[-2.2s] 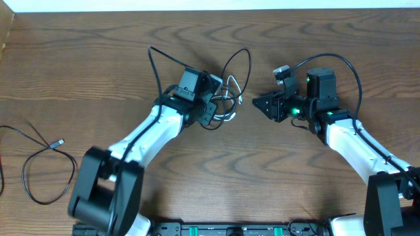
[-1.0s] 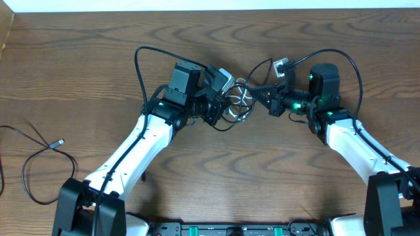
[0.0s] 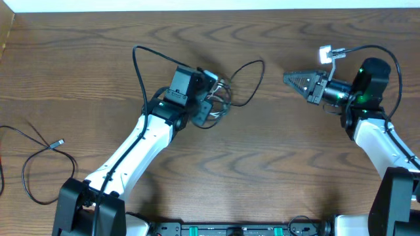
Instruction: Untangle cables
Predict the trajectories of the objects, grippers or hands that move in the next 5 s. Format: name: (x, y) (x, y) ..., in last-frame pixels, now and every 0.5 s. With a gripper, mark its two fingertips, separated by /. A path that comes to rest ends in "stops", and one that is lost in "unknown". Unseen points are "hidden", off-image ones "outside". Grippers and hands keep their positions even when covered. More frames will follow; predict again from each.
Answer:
black cable: (226, 97) (240, 107) (241, 103) (241, 103) (241, 104) (242, 103) (244, 99) (246, 96) (252, 100) (247, 111) (191, 108)
white cable: (216, 100) (238, 108) (230, 105) (222, 107) (215, 109) (215, 106) (223, 97) (230, 88) (242, 94) (236, 102) hidden
robot's left gripper: (204, 100)/(205, 100) (241, 101)/(242, 102) (221, 95)/(222, 95) (244, 94)/(244, 95) (218, 98)/(219, 98) (191, 97)/(192, 98) (228, 84)/(229, 84) (244, 79)/(245, 80) (261, 96)/(262, 96) (229, 95)/(230, 96) (158, 98)/(159, 98)
robot's right gripper: (284, 78)/(284, 78) (255, 96)/(260, 94) (256, 99)/(260, 97) (251, 103)/(258, 102) (258, 97)/(258, 97) (283, 91)/(283, 90) (282, 95)/(284, 93) (269, 103)/(271, 96) (264, 106)/(266, 96) (266, 101)/(266, 101) (289, 92)/(289, 92)

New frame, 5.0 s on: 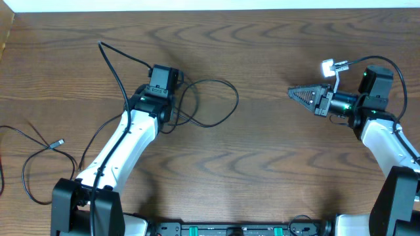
black cable: (189, 109) (216, 100) (243, 92) (250, 91) (252, 92) (254, 93) (257, 95) (255, 98) (252, 99) (248, 100) (245, 101)
white cable: hidden hidden (222, 87) (224, 88) (228, 89) (230, 90) (236, 96) (236, 97) (234, 98) (230, 97) (228, 97)
robot's left gripper: (153, 99)/(154, 99) (228, 78)/(229, 78) (233, 68)/(234, 68) (243, 72)/(244, 73) (243, 73)/(244, 74) (252, 80)/(253, 80) (260, 89)/(260, 90) (253, 86)/(254, 87) (248, 82)/(249, 83) (236, 75)/(237, 76) (229, 75)/(230, 76)
robot's right gripper: (289, 92)/(289, 92) (275, 99)/(278, 96) (268, 101)/(272, 97) (263, 102)/(268, 98) (263, 103)/(267, 99) (263, 104)/(266, 100) (263, 105)/(266, 100) (263, 106)/(265, 102) (260, 110)/(262, 106) (258, 113)/(260, 110) (258, 113)/(260, 111)

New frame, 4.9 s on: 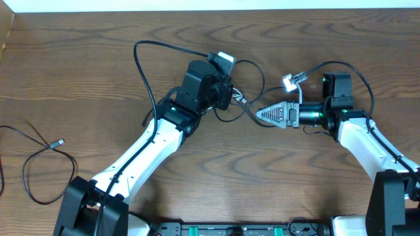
black cable: (245, 100) (245, 104) (255, 97) (256, 84) (254, 85) (255, 87) (260, 91) (261, 93) (261, 93) (257, 95) (240, 102)
white cable: (228, 96) (228, 99) (234, 89) (240, 73) (236, 76) (235, 79) (240, 85) (241, 86) (241, 85) (235, 85) (215, 89)
robot's left gripper: (231, 76)/(232, 76) (235, 86)/(236, 87) (248, 72)/(249, 73) (245, 49)/(246, 49) (242, 51)/(243, 52) (245, 60)/(246, 60) (260, 71)/(261, 71) (260, 65)/(261, 66) (256, 61)/(257, 61) (250, 61)/(251, 62) (189, 66)/(191, 67)
robot's right gripper: (258, 114)/(260, 112) (257, 97)/(263, 92) (263, 98)/(278, 101) (262, 114)/(276, 116) (258, 112)/(258, 106) (257, 91)/(263, 89) (257, 91)/(263, 89) (248, 97)/(252, 95) (249, 99)/(250, 98) (250, 99)/(250, 99) (286, 92)/(286, 92)

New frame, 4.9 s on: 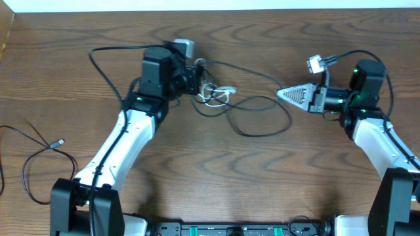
black cable: (239, 102) (245, 104) (252, 107) (259, 111) (264, 114) (266, 115) (265, 115) (247, 113) (245, 113) (249, 114) (249, 110)
white cable: (214, 90) (221, 86) (229, 82) (238, 79) (247, 78) (250, 80) (250, 79) (229, 95) (221, 99) (226, 101) (223, 105)
robot's left gripper: (201, 65)/(202, 66) (170, 69)/(171, 69) (219, 64)/(220, 64) (256, 72)/(257, 73) (265, 72)/(266, 73) (269, 74)/(270, 75) (268, 71)/(269, 72) (214, 65)/(216, 65) (216, 79)/(218, 79) (241, 84)/(243, 85) (220, 84)/(235, 89)
robot's right gripper: (279, 93)/(279, 93) (306, 86)/(306, 86) (291, 92)/(287, 89) (263, 102)/(261, 96) (251, 104)/(257, 98) (242, 108)/(248, 101) (244, 106)/(244, 106) (248, 110)/(248, 110) (256, 97)/(256, 97) (259, 87)/(259, 87) (288, 77)/(288, 77)

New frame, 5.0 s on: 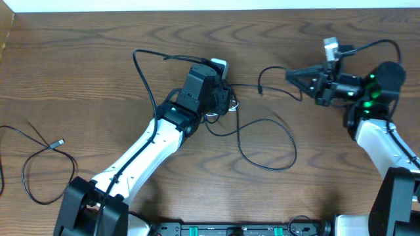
black cable: (249, 110) (274, 110) (277, 113) (276, 117) (276, 117) (276, 117) (276, 117) (276, 117) (276, 116) (282, 112) (287, 110)
white cable: (223, 105) (214, 107) (215, 110) (218, 113) (218, 113) (218, 113) (218, 113) (218, 113) (217, 113) (229, 103) (237, 96)
robot's left gripper: (220, 84)/(235, 89) (194, 83)/(219, 89) (187, 83)/(212, 87) (187, 83)/(212, 87) (188, 83)/(214, 88) (183, 82)/(209, 86) (180, 81)/(207, 85) (180, 82)/(207, 86) (180, 84)/(206, 88) (201, 97)/(224, 103) (229, 104)/(247, 119)
robot's right gripper: (288, 77)/(288, 77) (350, 72)/(350, 72) (369, 79)/(372, 71) (298, 102)/(297, 94) (231, 135)/(242, 130) (217, 141)/(239, 134) (226, 135)/(248, 129) (228, 139)/(248, 133) (236, 135)/(236, 135) (245, 112)/(245, 112) (255, 100)/(255, 100)

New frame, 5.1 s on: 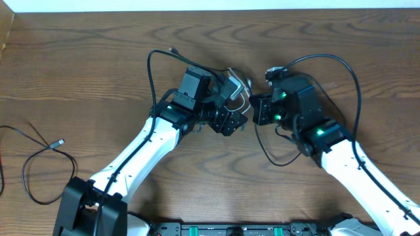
black cable: (287, 110) (290, 108) (307, 89) (310, 98) (311, 107) (314, 111) stops
white cable: (238, 95) (236, 96) (241, 88) (248, 89) (253, 88) (253, 88) (253, 88) (256, 88) (260, 91) (259, 90) (257, 90)
robot's left gripper: (232, 100)/(249, 118) (227, 99)/(244, 117) (228, 97)/(245, 115) (228, 97)/(245, 115) (228, 97)/(245, 115) (232, 91)/(250, 109) (229, 94)/(253, 97) (243, 94)/(267, 97) (262, 95)/(264, 95) (253, 94)/(254, 94) (128, 76)/(129, 76)
robot's right gripper: (251, 99)/(251, 99) (258, 88)/(258, 88) (315, 59)/(315, 59) (332, 79)/(332, 79) (334, 114)/(334, 114) (348, 120)/(348, 120) stops

